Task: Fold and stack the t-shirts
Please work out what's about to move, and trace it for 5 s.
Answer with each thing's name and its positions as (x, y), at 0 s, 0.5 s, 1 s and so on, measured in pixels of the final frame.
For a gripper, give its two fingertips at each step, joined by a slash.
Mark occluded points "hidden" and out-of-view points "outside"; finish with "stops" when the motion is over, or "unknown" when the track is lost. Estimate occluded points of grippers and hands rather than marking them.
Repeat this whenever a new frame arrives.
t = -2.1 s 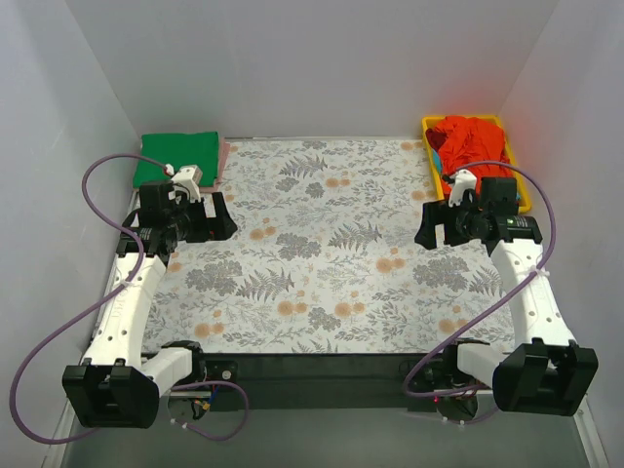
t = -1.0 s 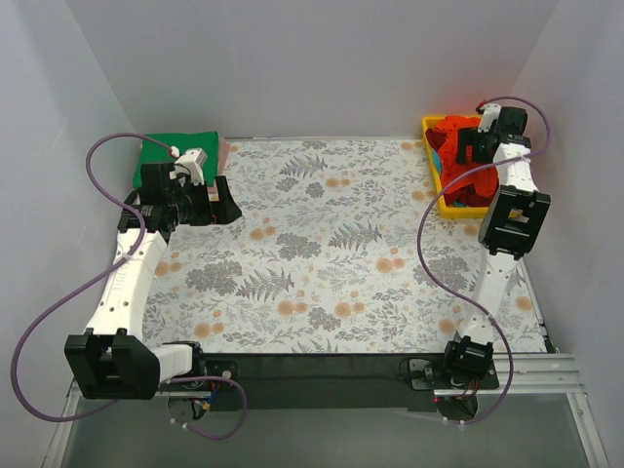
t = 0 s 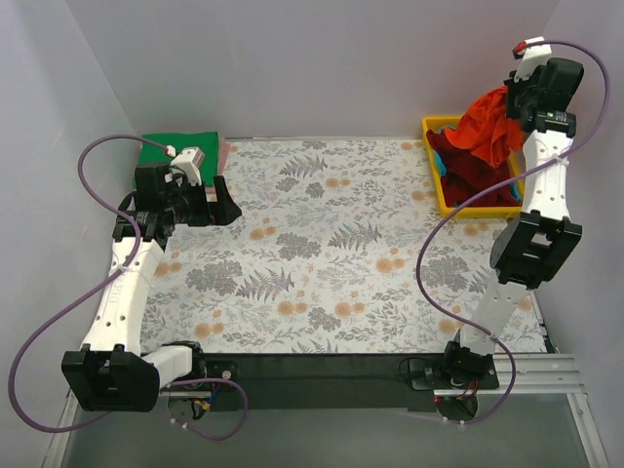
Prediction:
orange t-shirt: (486, 127) (424, 173) (349, 241) (332, 254) (326, 258) (326, 258) (333, 235) (329, 204) (300, 230) (285, 276) (285, 276)
robot's left gripper: (210, 211)/(242, 210) (210, 204)/(242, 204) (216, 208)/(246, 215) (254, 263)/(268, 275) (267, 265)/(274, 270) (251, 243)/(267, 245) (273, 223)/(274, 223) (248, 112)/(250, 112) (219, 210)/(220, 210) (212, 225)/(214, 225) (211, 229)/(212, 229)
robot's right gripper: (510, 98)/(510, 98) (489, 82)/(489, 82) (392, 218)/(413, 200) (388, 263)/(398, 255) (377, 280)/(386, 273) (369, 267)/(380, 260) (369, 238)/(369, 238) (405, 156)/(405, 156) (357, 289)/(360, 270) (344, 243)/(353, 233) (357, 227)/(367, 219)

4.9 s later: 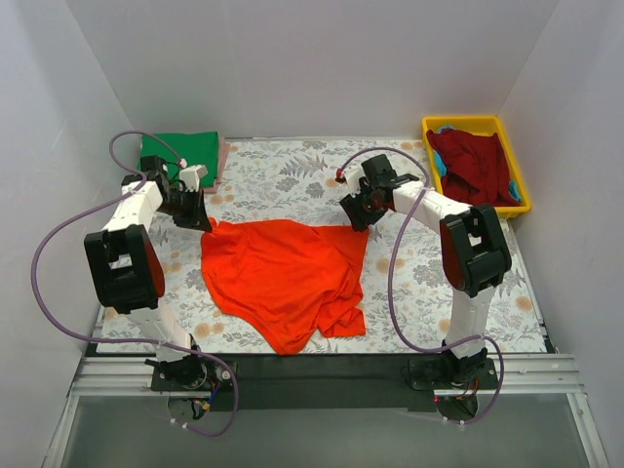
orange t-shirt: (285, 276) (285, 276) (295, 227) (302, 236) (320, 255) (316, 263) (316, 263) (311, 254) (307, 190) (315, 181) (321, 232)
robot's left gripper: (211, 229)/(212, 229) (209, 223)/(211, 223) (191, 184)/(193, 184) (182, 220)/(184, 221) (216, 309)/(219, 313) (213, 289)/(222, 296) (213, 300)/(222, 306) (198, 248)/(200, 249) (154, 138)/(157, 139) (67, 133)/(73, 134) (117, 139)/(121, 140)
robot's right gripper: (355, 229)/(366, 219) (364, 229)/(364, 229) (409, 163)/(409, 163) (421, 213)/(421, 213) (420, 281)/(420, 281) (418, 284)/(418, 284) (417, 285)/(417, 285) (420, 250)/(420, 250) (448, 125)/(448, 125) (577, 109)/(577, 109) (485, 107)/(485, 107)

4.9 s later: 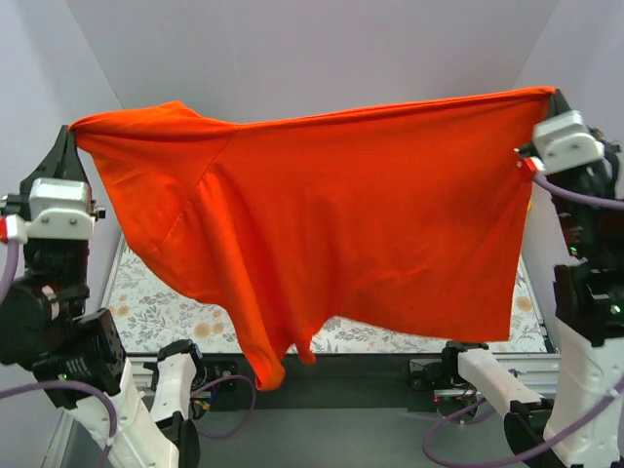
orange t-shirt: (321, 219) (320, 266) (320, 262) (320, 262) (314, 248) (310, 237) (308, 231) (308, 231) (304, 235) (305, 239) (308, 251)
robot's left gripper: (62, 120)/(68, 121) (174, 176)/(176, 177) (188, 160)/(206, 163) (227, 244)/(235, 246) (224, 236)/(229, 236) (212, 212)/(223, 213) (210, 260)/(219, 262) (200, 271)/(209, 272) (193, 271)/(202, 272) (201, 277)/(209, 278) (200, 299)/(205, 300)
robot's right gripper: (554, 86)/(554, 86) (423, 166)/(423, 166) (398, 169)/(419, 148) (403, 229)/(408, 224) (399, 240)/(401, 239) (394, 224)/(399, 221) (405, 256)/(408, 253) (412, 275)/(413, 273) (418, 274)/(421, 271) (419, 284)/(420, 282) (427, 299)/(428, 298)

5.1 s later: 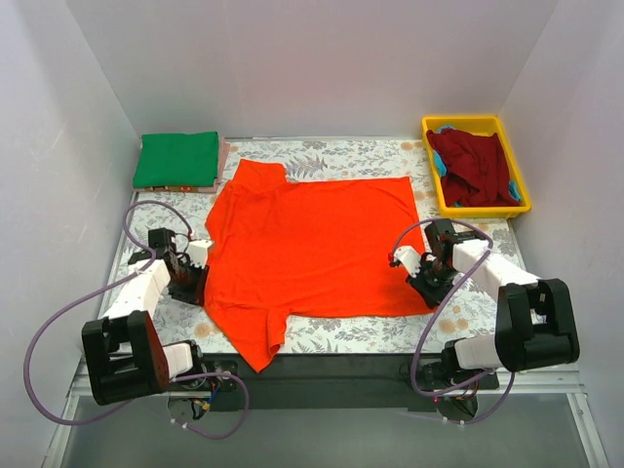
robot's left gripper: (199, 301)/(204, 303) (199, 223)/(207, 224) (213, 217)/(220, 216) (212, 231)/(218, 230) (197, 214)/(207, 214) (203, 282)/(211, 285) (201, 300)/(207, 303) (195, 292)/(201, 296) (206, 202)/(217, 204) (228, 168)/(239, 168) (243, 163)/(254, 164)
robot's right gripper: (429, 306)/(430, 304) (405, 235)/(406, 235) (392, 214)/(392, 214) (400, 220)/(401, 220) (407, 201)/(412, 198) (418, 287)/(420, 285) (424, 309)/(426, 308) (429, 307)/(430, 304) (405, 212)/(409, 208) (397, 181)/(402, 179) (407, 177)/(415, 175)

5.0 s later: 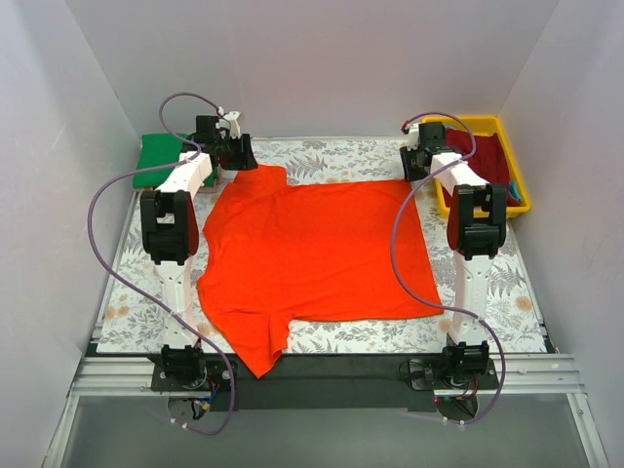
orange t-shirt: (310, 257) (310, 257) (310, 257) (310, 257) (310, 256) (311, 256) (311, 258) (311, 269) stops
robot's left gripper: (245, 165)/(257, 165) (240, 165)/(254, 165) (238, 163)/(252, 164) (249, 162)/(250, 162) (246, 149)/(247, 149) (241, 153)/(242, 154) (232, 169)/(234, 170) (229, 219)/(231, 220) (230, 253)/(232, 254) (230, 245)/(232, 245) (226, 256)/(228, 256)
robot's right gripper: (406, 179)/(414, 177) (405, 180)/(406, 180) (403, 180)/(403, 180) (402, 180)/(402, 180) (402, 180)/(402, 180) (409, 176)/(409, 176) (412, 184)/(412, 184) (415, 201)/(415, 201) (414, 218)/(414, 218) stops

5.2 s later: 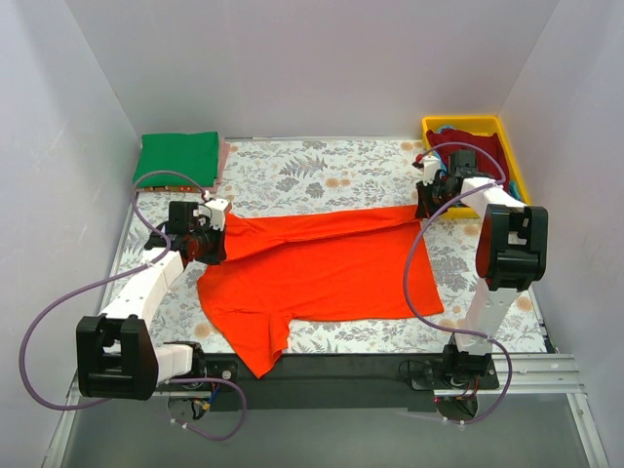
robot's left gripper: (224, 255)/(226, 256) (226, 260)/(236, 265) (234, 251)/(244, 254) (226, 263)/(236, 264) (225, 274)/(234, 275) (228, 276)/(233, 276) (232, 274)/(234, 274) (231, 275)/(233, 275) (236, 281)/(238, 281) (237, 282)/(238, 282) (241, 285)/(242, 286)
robot's right gripper: (417, 215)/(417, 215) (410, 228)/(421, 223) (370, 202)/(375, 199) (290, 216)/(294, 212) (261, 235)/(266, 230) (259, 241)/(260, 240) (263, 245)/(263, 245) (263, 243)/(263, 243) (267, 250)/(267, 250) (272, 257)/(272, 257) (273, 258)/(273, 258)

